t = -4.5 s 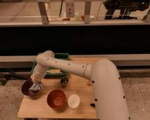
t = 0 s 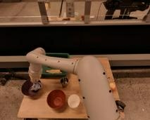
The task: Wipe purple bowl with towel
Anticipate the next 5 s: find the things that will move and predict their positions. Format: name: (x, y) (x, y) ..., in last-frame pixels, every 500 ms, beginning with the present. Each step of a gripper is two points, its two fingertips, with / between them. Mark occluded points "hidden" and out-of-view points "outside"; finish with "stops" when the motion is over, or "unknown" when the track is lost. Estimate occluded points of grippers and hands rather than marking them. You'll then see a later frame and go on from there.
blue-grey towel: (36, 86) (36, 86) (31, 86) (28, 88) (29, 88) (31, 88) (33, 87) (33, 87) (30, 87) (31, 89) (33, 89)
robot's right gripper: (36, 81)/(34, 82) (35, 81)/(35, 81) (29, 82)/(28, 82) (25, 84)/(24, 85) (27, 86)/(26, 87) (32, 86)/(32, 87) (35, 83)/(34, 84) (31, 82)/(30, 83) (27, 83)/(27, 84) (28, 87)/(27, 88) (29, 91)/(29, 92)

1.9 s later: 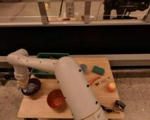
blue-grey towel: (29, 88) (31, 88) (33, 87) (33, 87) (31, 87) (31, 88) (32, 89) (34, 89) (33, 88) (30, 88) (29, 90)
robot's right gripper: (26, 86)/(25, 87) (31, 86)/(31, 87) (35, 84)/(34, 85) (32, 82)/(31, 83) (28, 83)/(27, 83) (28, 86)/(27, 87) (28, 91)/(27, 92) (35, 88)/(34, 89) (31, 85)/(30, 85) (26, 84)/(25, 84) (24, 90)/(23, 91)

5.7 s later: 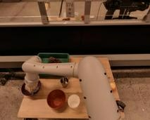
blue-grey towel: (34, 90) (34, 88) (32, 86) (30, 89) (29, 90) (32, 90) (35, 88) (34, 85) (32, 87) (31, 89) (34, 90)
robot's right gripper: (32, 90)/(31, 90) (31, 84)/(31, 85) (29, 82)/(28, 83) (25, 85)/(25, 86) (24, 89)/(24, 90) (30, 89)/(30, 90) (34, 85)/(33, 85) (33, 80)/(32, 81) (28, 83)/(27, 84) (27, 87)/(26, 88) (32, 87)/(32, 88)

